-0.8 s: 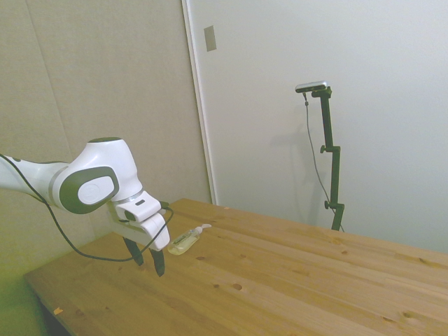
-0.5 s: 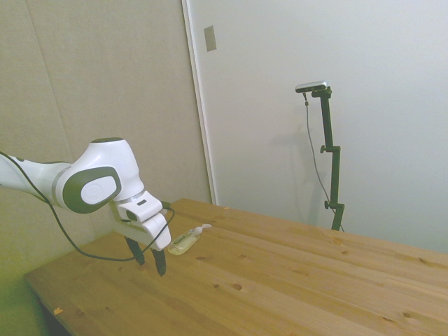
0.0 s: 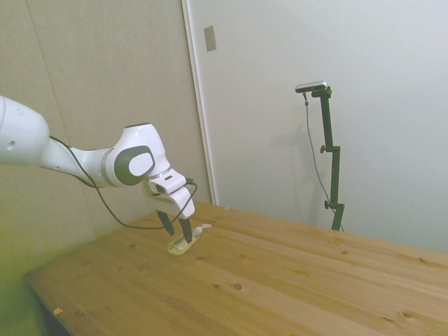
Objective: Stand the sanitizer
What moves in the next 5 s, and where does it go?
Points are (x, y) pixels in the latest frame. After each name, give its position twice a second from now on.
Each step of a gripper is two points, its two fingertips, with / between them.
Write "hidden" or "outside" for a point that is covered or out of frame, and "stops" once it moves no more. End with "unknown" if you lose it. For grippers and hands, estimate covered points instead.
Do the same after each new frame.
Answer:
clear sanitizer pump bottle: (187, 240) (187, 240) (187, 240) (187, 240) (187, 240) (191, 241) (195, 242) (198, 237) (198, 228) (200, 219) (208, 212)
gripper: (190, 238)/(175, 232) (198, 225)/(184, 221) (205, 224)/(191, 222) (211, 229)/(198, 227) (212, 230)/(199, 228) (208, 232)/(200, 230) (211, 234)/(209, 233) (224, 223)/(221, 222) (217, 209)/(215, 208) (209, 200)/(207, 199) (211, 193)/(211, 193)

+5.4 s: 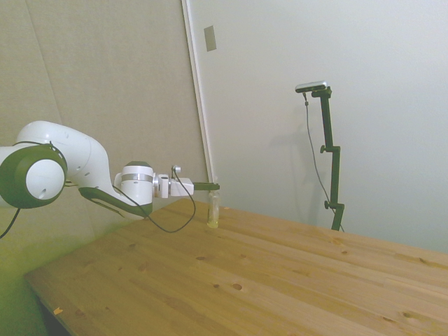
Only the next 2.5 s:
clear sanitizer pump bottle: (214, 206) (215, 212) (214, 213) (215, 214) stops
gripper: (216, 186)/(215, 186) (218, 194)/(217, 193) (217, 195)/(217, 194) (212, 193)/(210, 191) (212, 188)/(209, 185) (209, 200)/(204, 195)

